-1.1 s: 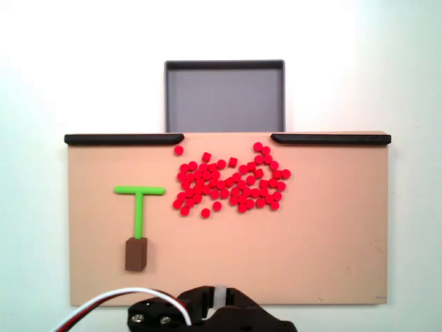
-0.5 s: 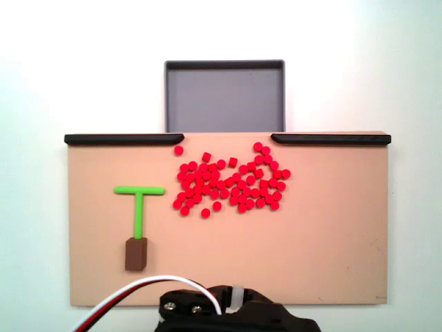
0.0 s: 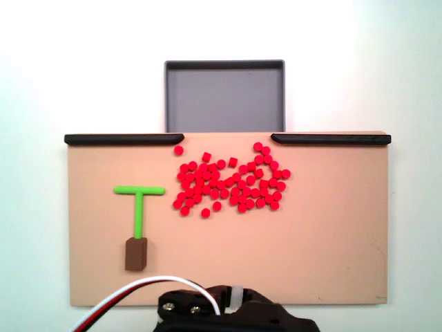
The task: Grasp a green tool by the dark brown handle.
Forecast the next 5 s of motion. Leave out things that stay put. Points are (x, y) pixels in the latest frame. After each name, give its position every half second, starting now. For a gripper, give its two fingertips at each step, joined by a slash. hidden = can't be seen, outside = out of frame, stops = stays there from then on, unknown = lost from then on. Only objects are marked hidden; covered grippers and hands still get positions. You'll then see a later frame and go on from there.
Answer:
black robot gripper: (233, 286)/(241, 288) (223, 286)/(231, 288) (183, 273)/(191, 274) (143, 271)/(152, 270) (130, 270)/(144, 268) (108, 261)/(148, 261) (111, 259)/(153, 258) (118, 253)/(154, 251) (125, 252)/(151, 249) stops

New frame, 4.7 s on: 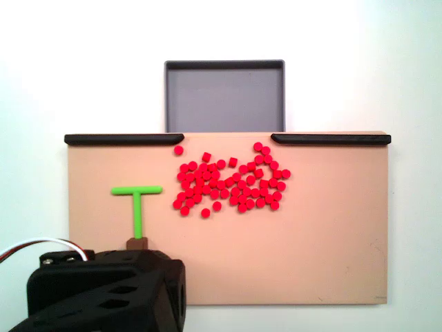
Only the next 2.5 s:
green T-shaped tool with brown handle: (137, 228) (136, 225) (130, 228) (225, 231) (228, 231) (231, 231)
black robot gripper: (126, 253)/(148, 251) (125, 251)/(147, 250) (118, 258)/(144, 257) (215, 259)/(240, 259) stops

